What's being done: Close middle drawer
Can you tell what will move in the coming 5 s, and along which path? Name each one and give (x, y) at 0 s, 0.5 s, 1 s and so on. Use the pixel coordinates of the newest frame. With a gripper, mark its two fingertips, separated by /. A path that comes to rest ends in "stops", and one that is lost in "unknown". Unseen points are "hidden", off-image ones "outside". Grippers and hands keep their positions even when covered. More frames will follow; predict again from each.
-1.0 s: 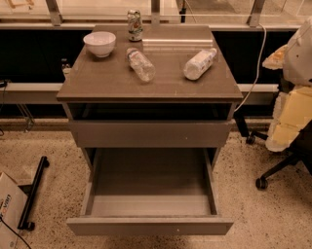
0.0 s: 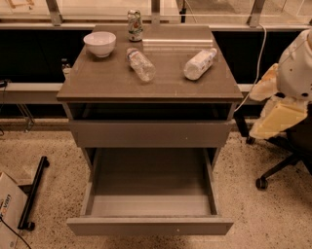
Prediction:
robot gripper: (251, 96)/(252, 135) (232, 139)/(233, 149) (211, 176)/(212, 182) (203, 188)/(205, 194) (196, 201)/(197, 207) (190, 213)/(192, 219) (190, 225)/(191, 231) (189, 229)/(190, 235) (188, 231)/(190, 235) (186, 230)/(187, 235) (182, 230)/(183, 235)

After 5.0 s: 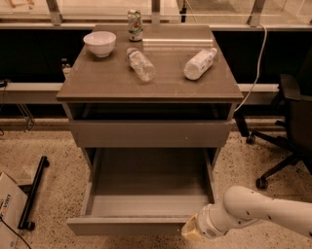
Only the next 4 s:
gray drawer: (150, 194) (150, 188) (150, 187) (150, 185) (150, 179) (150, 172) (150, 169) (150, 165) (150, 164)
robot gripper: (182, 230)/(183, 235) (181, 229)/(182, 234) (182, 230)/(183, 235) (179, 221)/(180, 224) (179, 213)/(180, 216) (182, 208)/(183, 212) (182, 195)/(183, 198) (183, 191)/(183, 197) (186, 184)/(182, 194)

